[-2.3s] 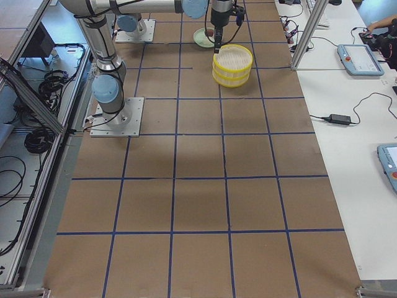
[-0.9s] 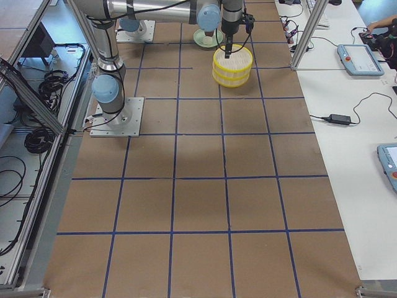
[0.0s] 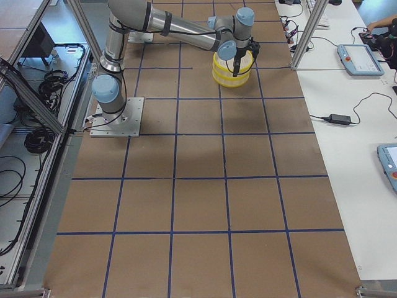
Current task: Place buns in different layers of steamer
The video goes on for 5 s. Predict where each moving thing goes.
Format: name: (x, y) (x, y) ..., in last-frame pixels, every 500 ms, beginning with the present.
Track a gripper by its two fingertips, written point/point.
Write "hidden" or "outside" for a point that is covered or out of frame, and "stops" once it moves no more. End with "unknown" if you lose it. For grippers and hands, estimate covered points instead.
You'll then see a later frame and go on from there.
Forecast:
yellow upper steamer layer: (233, 61) (233, 61) (234, 62) (236, 64) (237, 65) (237, 72) (236, 88) (234, 103) (234, 110) stops
white bun: hidden hidden hidden hidden hidden hidden hidden (220, 32) (222, 38) (225, 48) hidden
robot's left gripper: outside outside (214, 3)/(215, 10) (207, 18)/(209, 25) (207, 29)/(210, 37) (209, 33)/(212, 40) (210, 37)/(210, 39) (219, 28)/(219, 28) (225, 35)/(225, 36) (228, 54)/(228, 54) (230, 53)/(230, 56)
robot's right gripper: (236, 64)/(235, 75) (235, 69)/(234, 78) (236, 76)/(235, 78) (236, 69)/(236, 70) (238, 68)/(237, 70) (238, 102)/(239, 103) (240, 123)/(240, 125) stops

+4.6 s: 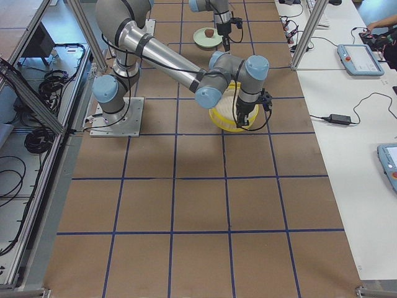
yellow upper steamer layer: (234, 110) (234, 109) (235, 108) (235, 96) (235, 81) (236, 66) stops
robot's left gripper: (228, 56)/(229, 56) (230, 51)/(231, 55) (233, 41)/(234, 46) (229, 26)/(229, 33) (213, 26)/(214, 33) (211, 25)/(210, 34) (212, 29)/(211, 35) (218, 25)/(217, 26) (225, 18)/(225, 19) stops
robot's right gripper: (239, 126)/(239, 127) (239, 125)/(239, 127) (239, 124)/(239, 126) (241, 108)/(241, 110) (235, 78)/(235, 79) (234, 74)/(234, 75) (234, 76)/(233, 77) stops

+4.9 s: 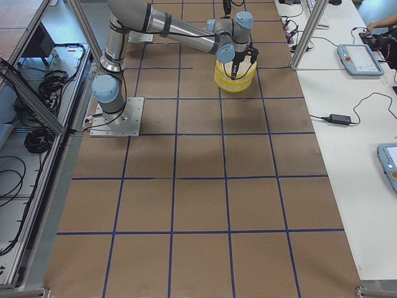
brown bun: hidden hidden hidden (221, 18) (222, 18) (222, 17) hidden hidden hidden (235, 40) (235, 42)
robot's left gripper: (227, 19)/(227, 20) (227, 19)/(227, 19) (227, 18)/(227, 18) (224, 18)/(224, 18) (224, 19)/(224, 19) (224, 18)/(224, 18) (226, 17)/(226, 17) (229, 19)/(229, 19) (235, 30)/(236, 30) (240, 41)/(241, 41) (238, 41)/(244, 41)
robot's right gripper: (234, 78)/(233, 79) (234, 78)/(233, 79) (233, 76)/(233, 77) (234, 76)/(233, 77) (234, 77)/(233, 78) (233, 78)/(233, 79) (234, 75)/(233, 80) (235, 54)/(233, 67) (219, 35)/(218, 49) (218, 41)/(217, 54) (218, 41)/(217, 55)

